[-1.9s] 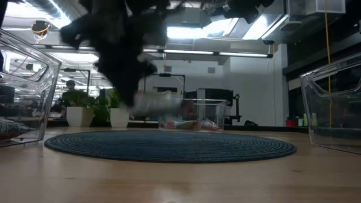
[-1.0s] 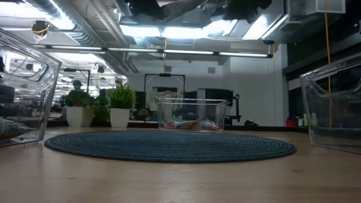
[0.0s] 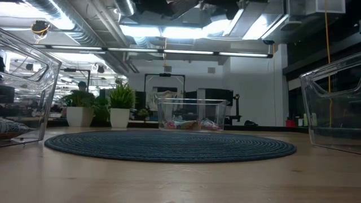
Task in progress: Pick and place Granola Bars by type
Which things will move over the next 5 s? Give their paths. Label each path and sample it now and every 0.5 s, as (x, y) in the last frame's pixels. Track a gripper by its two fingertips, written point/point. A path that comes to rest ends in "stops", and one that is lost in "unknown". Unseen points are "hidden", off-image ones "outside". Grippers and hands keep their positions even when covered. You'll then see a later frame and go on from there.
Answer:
wrapped granola bar: (183, 6) (184, 6) (186, 4) (187, 4) (189, 3) (192, 1) (199, 14) (212, 11) (207, 30) (203, 67) (201, 95)
robot's left gripper: (171, 15)/(171, 15) (171, 14)/(171, 14) (175, 10)/(175, 10) (177, 7)/(178, 6) (177, 8)/(177, 8) (173, 3)/(175, 1) outside (171, 1)/outside (174, 3)/outside stops
robot's right gripper: outside outside/(202, 3) outside/(204, 10) outside/(204, 11) outside/(205, 5) (203, 1)/(203, 1) (208, 10)/(208, 11) (223, 5)/(223, 5) (213, 26)/(213, 26) (204, 55)/(204, 55) (204, 89)/(204, 89)

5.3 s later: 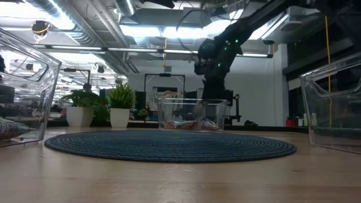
wrapped granola bar: (201, 111) (201, 114) (201, 117) (200, 119) stops
robot's left gripper: (173, 7)/(176, 1) (173, 7)/(176, 1) (173, 7)/(176, 1) outside outside (109, 26)/(109, 26) (97, 44)/(97, 43) (93, 49)/(93, 49) (97, 51)/(97, 51) stops
robot's right gripper: (202, 102)/(202, 102) (200, 109)/(201, 109) (201, 106)/(202, 107) (196, 58)/(197, 61) outside outside outside outside outside (292, 17)/(292, 18) (290, 31)/(290, 31)

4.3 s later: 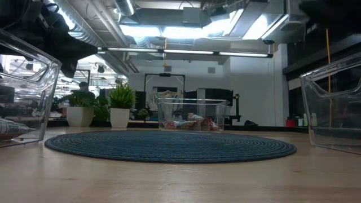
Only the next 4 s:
robot's right gripper: (301, 3)/(300, 3) (287, 28)/(287, 28) (288, 47)/(288, 47) stops

